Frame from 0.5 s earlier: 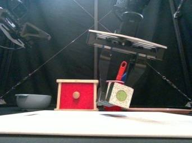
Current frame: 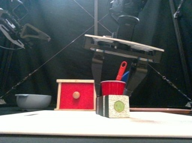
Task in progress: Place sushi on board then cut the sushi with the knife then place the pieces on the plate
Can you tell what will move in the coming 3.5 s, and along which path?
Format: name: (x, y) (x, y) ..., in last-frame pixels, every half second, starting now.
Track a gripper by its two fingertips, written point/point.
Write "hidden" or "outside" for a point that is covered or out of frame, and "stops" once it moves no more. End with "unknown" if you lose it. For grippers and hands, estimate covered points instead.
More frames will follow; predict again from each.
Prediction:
robot's left gripper: (45, 37)/(45, 37) (45, 37)/(45, 37) (45, 38)/(45, 38) (46, 38)/(46, 38) (46, 40)/(46, 40) (46, 42)/(46, 42) (45, 45)/(45, 45) (45, 45)/(45, 45)
robot's right gripper: (100, 83)/(125, 88) (94, 68)/(117, 74) (98, 45)/(113, 51) (109, 39)/(117, 45) (117, 50)/(122, 56) (117, 59)/(120, 65) (116, 63)/(119, 69) (118, 66)/(121, 71)

